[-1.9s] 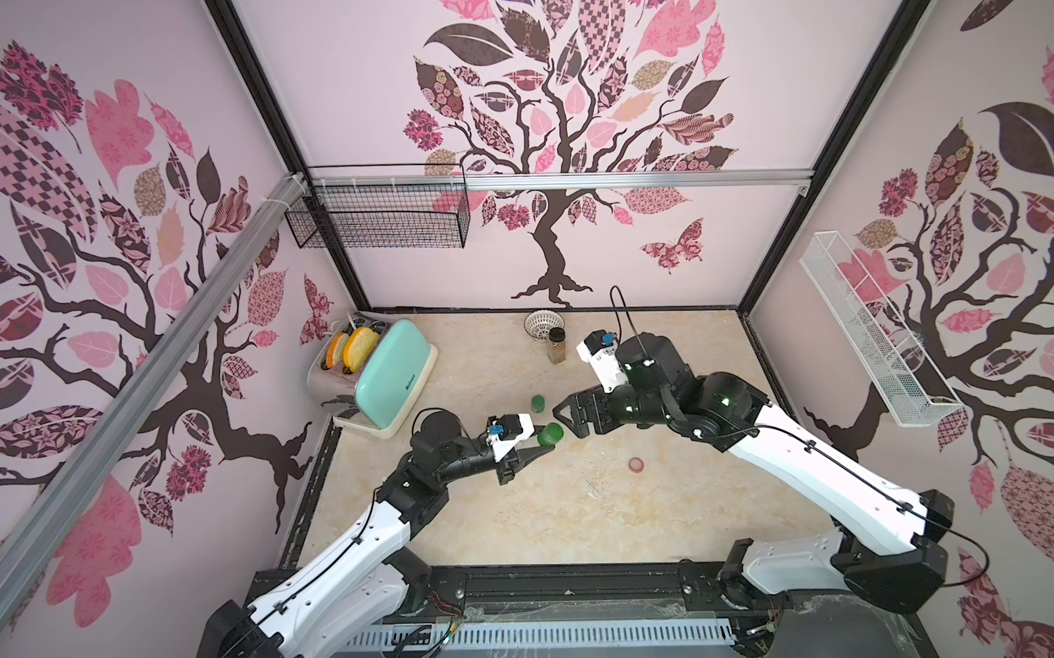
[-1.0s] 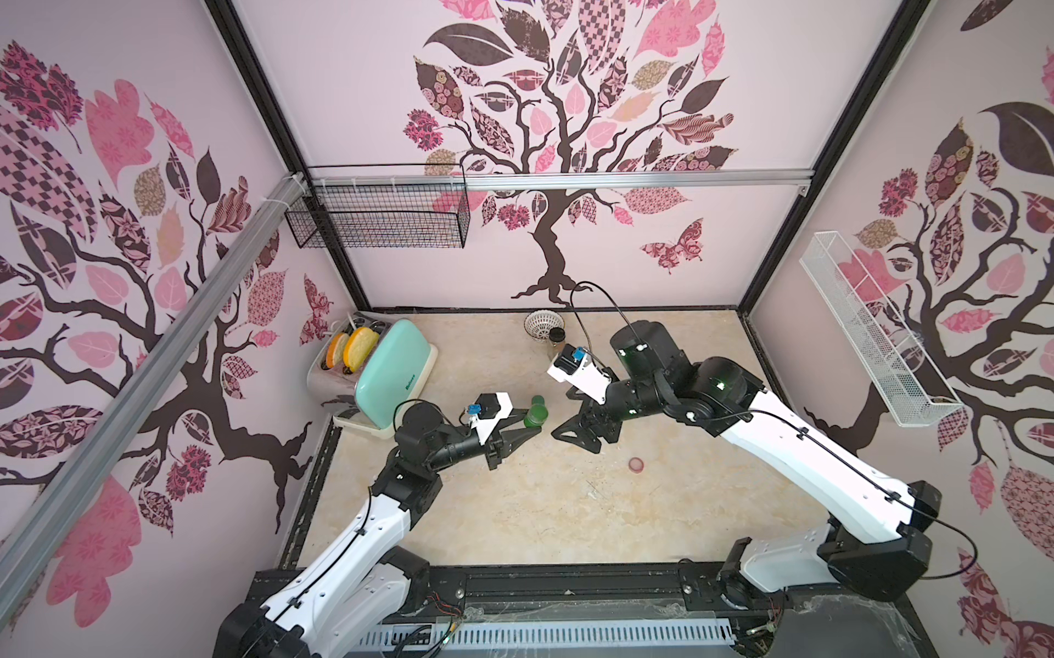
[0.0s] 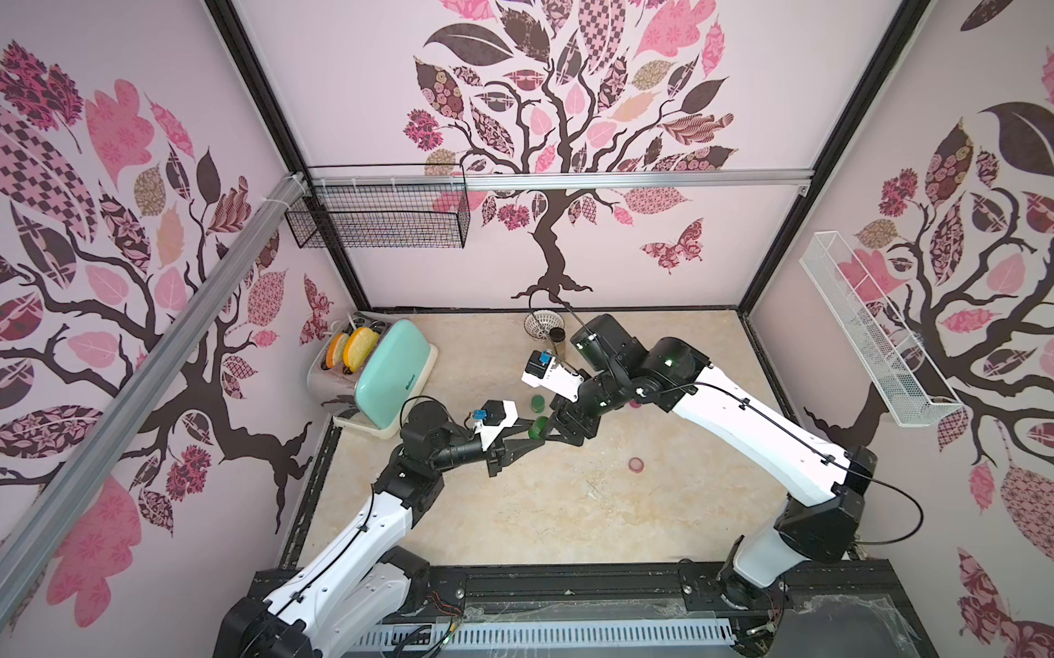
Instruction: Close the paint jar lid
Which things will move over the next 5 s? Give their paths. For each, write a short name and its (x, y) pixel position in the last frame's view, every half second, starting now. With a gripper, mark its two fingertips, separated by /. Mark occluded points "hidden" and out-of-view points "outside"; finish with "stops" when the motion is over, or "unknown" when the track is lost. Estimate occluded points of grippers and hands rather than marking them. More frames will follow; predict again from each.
green paint jar with lid: (538, 428) (538, 429) (536, 429) (533, 430) (535, 431) (543, 436) (550, 448) (550, 449) (547, 447) (538, 445) (534, 447)
robot's left gripper: (539, 425)/(543, 439) (539, 425)/(543, 440) (537, 424)/(542, 438) (535, 424)/(540, 438) (537, 424)/(541, 438) (544, 431)/(547, 447) (550, 444)/(551, 460) (550, 445)/(551, 461) (548, 442)/(550, 458) (539, 437)/(542, 452) (535, 442)/(539, 456)
robot's right gripper: (542, 437)/(552, 410) (538, 432)/(545, 416) (535, 430)/(543, 420) (530, 425)/(543, 421) (534, 412)/(562, 402) (557, 437)/(571, 408) (557, 458)/(560, 428) (551, 459)/(553, 440) (549, 452)/(552, 438) (535, 442)/(546, 437) (531, 442)/(543, 445)

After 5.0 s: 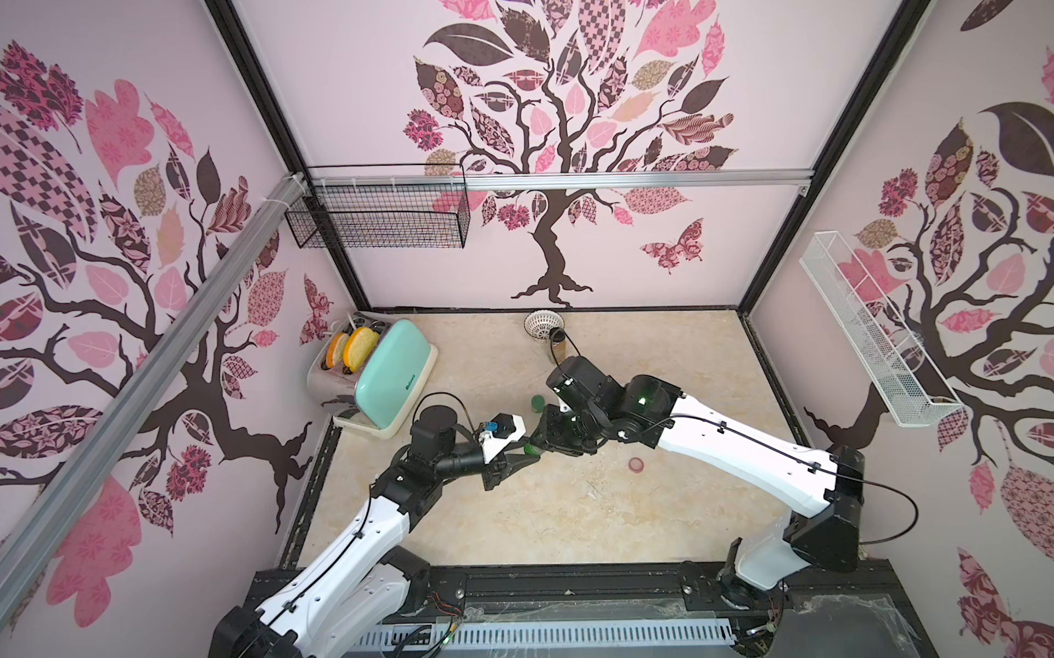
robot's right gripper: (531, 442)/(543, 445) (522, 439)/(550, 442) (550, 421)/(581, 400) (565, 464)/(569, 419) (554, 467)/(551, 435) (551, 465)/(549, 441) (550, 460)/(550, 444) (542, 457)/(547, 444) (534, 450)/(546, 445) (535, 435)/(560, 426) (558, 439)/(575, 408)

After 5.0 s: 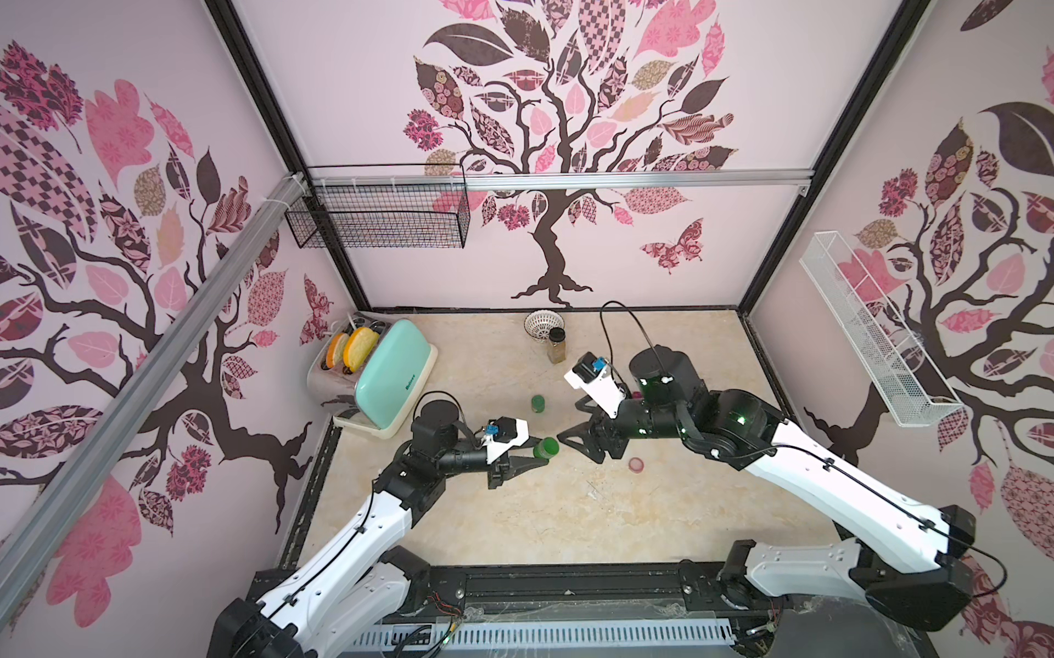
robot's right gripper: (558, 439)/(575, 408) (558, 463)/(560, 429) (551, 463)/(551, 443) (549, 458)/(550, 443) (538, 452)/(546, 443) (535, 446)/(547, 442) (555, 414)/(578, 398) (559, 454)/(566, 423) (547, 464)/(551, 440) (547, 459)/(550, 445) (543, 453)/(551, 443)

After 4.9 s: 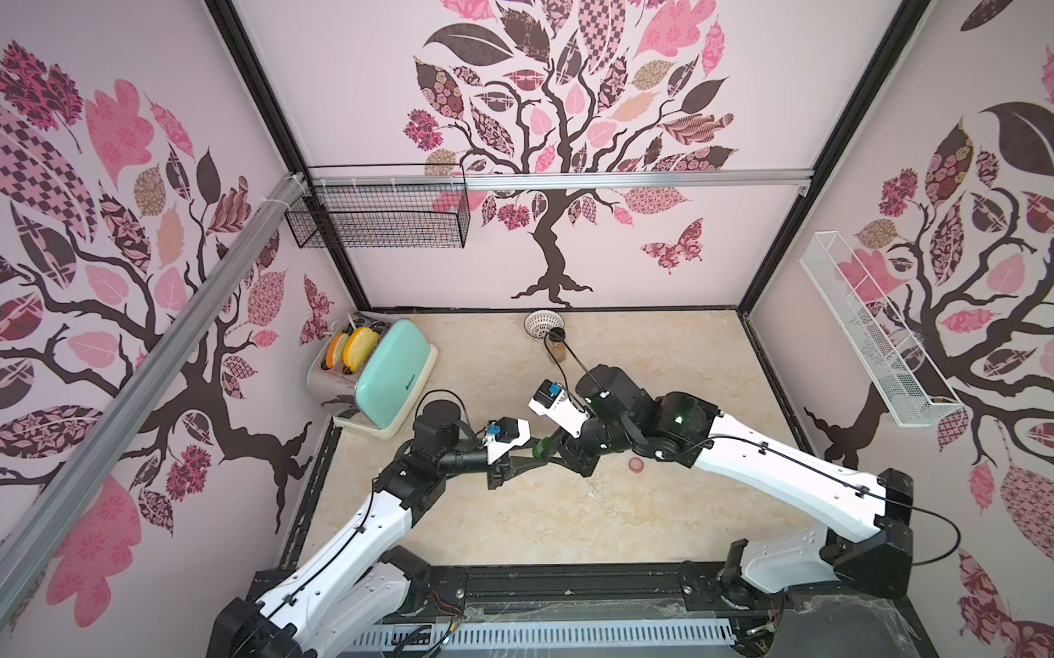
robot's right gripper: (543, 453)/(550, 442) (546, 438)/(560, 422) (554, 441)/(566, 416) (547, 452)/(555, 430) (545, 461)/(553, 443) (547, 464)/(555, 443) (549, 466)/(558, 443) (550, 463)/(558, 441) (548, 460)/(554, 447) (543, 453)/(552, 445) (535, 450)/(546, 450)

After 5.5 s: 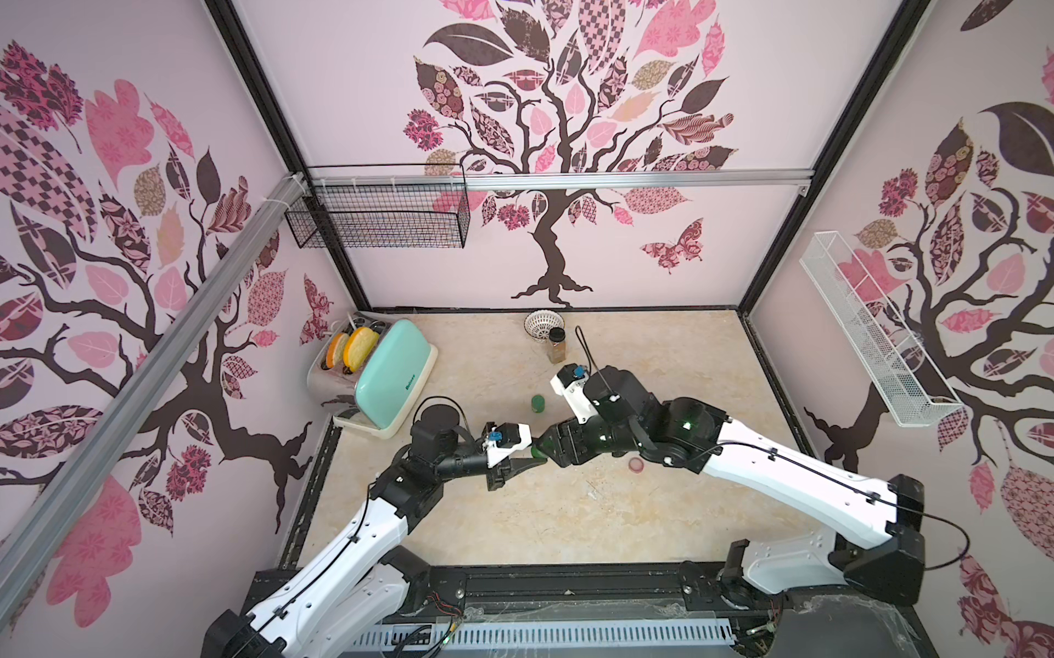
robot's right gripper: (538, 443)/(562, 431) (563, 463)/(569, 428) (556, 475)/(554, 445) (552, 468)/(551, 448) (550, 465)/(550, 449) (540, 455)/(548, 446) (537, 453)/(548, 448) (553, 430)/(570, 406) (567, 464)/(568, 433) (557, 472)/(556, 443) (552, 466)/(551, 449)

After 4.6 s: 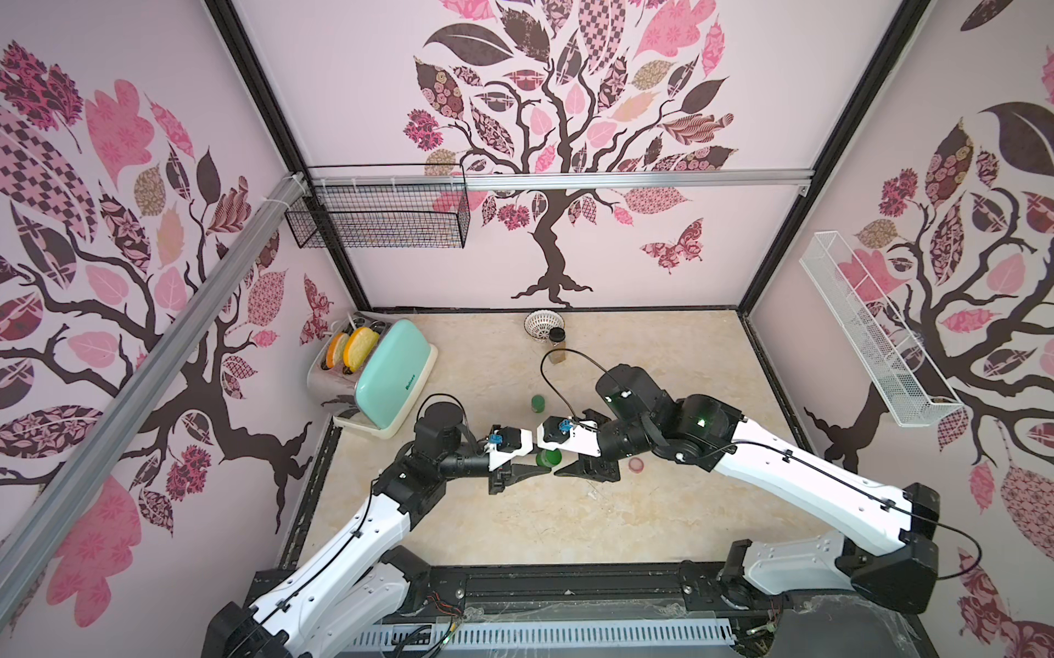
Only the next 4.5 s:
robot's left gripper: (548, 451)/(550, 467) (548, 451)/(550, 468) (543, 447)/(545, 462) (536, 452)/(539, 467) (537, 451)/(540, 466) (547, 450)/(549, 467) (548, 450)/(549, 467) (548, 450)/(549, 467) (547, 450)/(549, 467) (535, 415)/(549, 466)
robot's right gripper: (556, 473)/(554, 446) (552, 466)/(551, 449) (540, 456)/(548, 446) (530, 454)/(542, 457) (532, 453)/(545, 455) (542, 438)/(567, 421) (546, 453)/(570, 437) (539, 454)/(558, 444) (542, 457)/(553, 451) (555, 420)/(567, 417)

